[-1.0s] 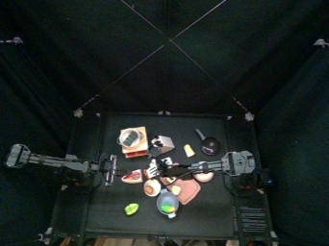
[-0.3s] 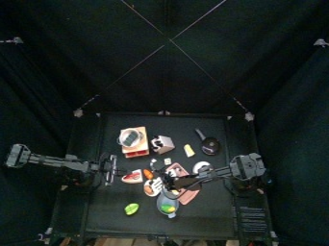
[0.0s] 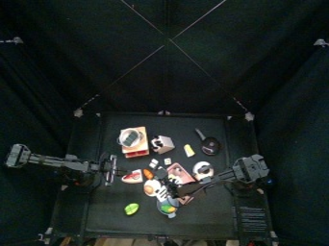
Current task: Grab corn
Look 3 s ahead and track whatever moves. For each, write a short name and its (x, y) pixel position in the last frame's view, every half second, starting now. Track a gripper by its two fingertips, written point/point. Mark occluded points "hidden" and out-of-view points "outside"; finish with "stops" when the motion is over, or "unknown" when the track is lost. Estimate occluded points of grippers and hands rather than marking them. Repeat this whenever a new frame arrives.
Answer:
robot's right gripper: (156, 192)/(164, 184) (162, 206)/(168, 195) (162, 211)/(167, 199) stops

